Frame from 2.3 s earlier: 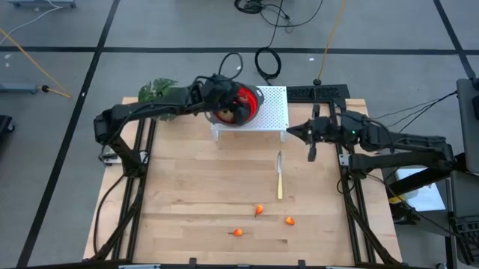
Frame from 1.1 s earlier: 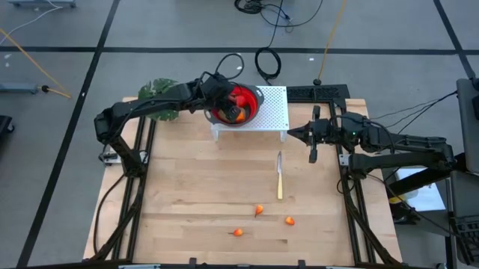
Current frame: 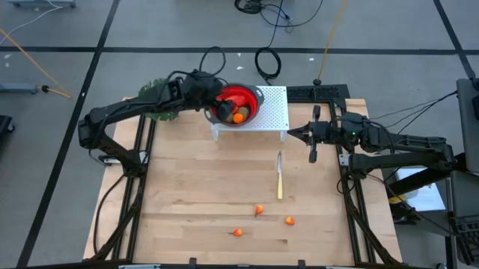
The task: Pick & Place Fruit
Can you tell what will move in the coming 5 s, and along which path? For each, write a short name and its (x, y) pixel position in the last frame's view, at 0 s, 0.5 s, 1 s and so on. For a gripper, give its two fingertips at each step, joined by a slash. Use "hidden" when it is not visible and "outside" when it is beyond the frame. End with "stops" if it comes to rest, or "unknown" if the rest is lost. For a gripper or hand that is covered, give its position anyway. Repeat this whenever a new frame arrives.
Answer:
robot's left gripper: (223, 92)/(232, 101) (229, 107)/(235, 113) (239, 120)/(239, 121) (240, 136)/(240, 136) (238, 152)/(238, 152) (241, 168)/(241, 168) (247, 200)/(247, 200) (247, 222)/(247, 222) (245, 234)/(245, 234) (242, 239)/(242, 239) (240, 232)/(246, 240)
robot's right gripper: (288, 131)/(288, 131) (287, 132)/(287, 132) (293, 138)/(293, 138) (300, 143)/(300, 143) (305, 147)/(305, 147) (306, 148)/(306, 148) stops

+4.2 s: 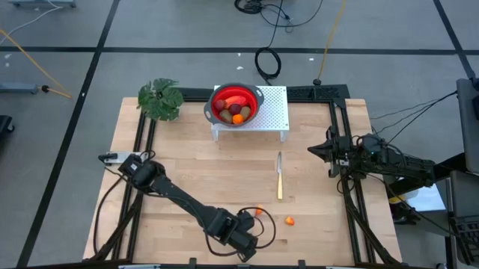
small orange-red pear: hidden hidden hidden hidden hidden hidden hidden hidden (284, 224) (295, 236) (300, 236)
robot's left gripper: (242, 238)/(242, 238) (242, 236)/(244, 238) (240, 230)/(246, 242) (238, 227)/(244, 240) (236, 226)/(240, 237) (237, 228)/(240, 234) (239, 226)/(241, 230) (252, 220)/(255, 224) (285, 225)/(286, 231) (303, 235)/(302, 241) (304, 248)/(301, 255)

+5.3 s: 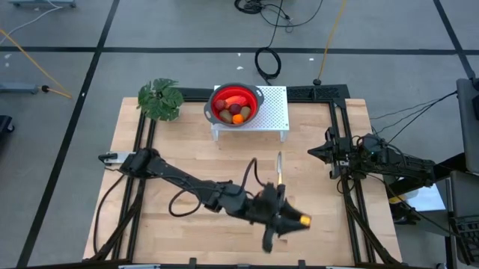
small orange-red pear: (305, 220) (310, 193) (308, 194) hidden hidden hidden (227, 102) hidden hidden hidden hidden
robot's left gripper: (310, 223)/(309, 229) (314, 186)/(315, 186) (312, 190)/(314, 191) (266, 165)/(270, 167) (245, 115)/(248, 118) (231, 84)/(234, 87) (233, 88)/(236, 91) (231, 96)/(234, 99) (233, 96)/(235, 99) (229, 90)/(234, 98) (242, 92)/(247, 100)

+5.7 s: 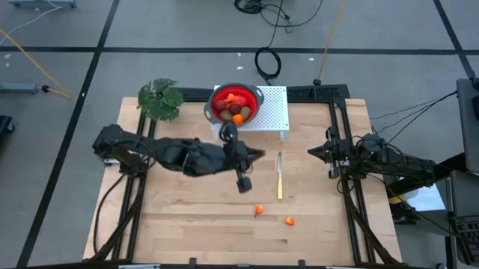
robot's left gripper: (264, 148)/(265, 150) (276, 183)/(276, 184) (279, 209)/(280, 210) (266, 215)/(266, 216) (262, 213)/(265, 218) (259, 204)/(267, 216) (259, 207)/(265, 219) (260, 204)/(265, 215) (262, 209)/(266, 220) (261, 208)/(264, 219) (261, 208)/(263, 217)

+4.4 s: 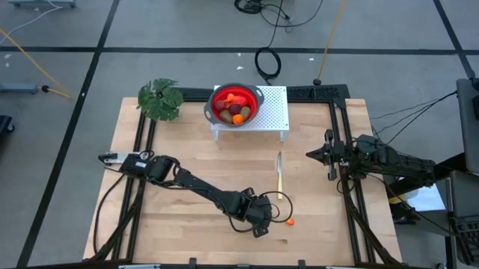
small orange-red pear: hidden hidden hidden hidden (263, 165) (279, 165) (284, 159) (286, 152) (283, 145) (277, 137) (271, 129)
robot's left gripper: (261, 207)/(265, 218) (260, 208)/(264, 218) (260, 206)/(262, 211) (255, 187)/(257, 192) (262, 166)/(264, 171) (281, 158)/(282, 165) (288, 170)/(286, 177) (289, 166)/(288, 174) (287, 140)/(289, 140) (287, 139)/(289, 137) (275, 132)/(278, 134)

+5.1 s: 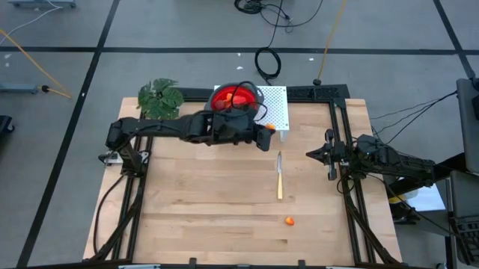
small orange-red pear: (270, 128) (258, 103) (251, 97) (246, 94) (241, 93) hidden hidden hidden hidden hidden hidden
robot's left gripper: (271, 128)/(275, 130) (258, 103)/(262, 107) (241, 85)/(245, 89) (239, 86)/(241, 91) (239, 91)/(240, 95) (240, 93)/(240, 98) (241, 90)/(242, 98) (238, 80)/(240, 90) (240, 98)/(243, 103) (246, 119)/(246, 119) (244, 133)/(244, 133)
robot's right gripper: (306, 154)/(306, 154) (306, 154)/(306, 154) (306, 154)/(306, 154) (306, 154)/(306, 154) (306, 151)/(306, 151) (306, 150)/(306, 150) (306, 149)/(306, 149) (306, 149)/(306, 149) (306, 149)/(306, 149) (306, 153)/(306, 153) (303, 165)/(303, 165)

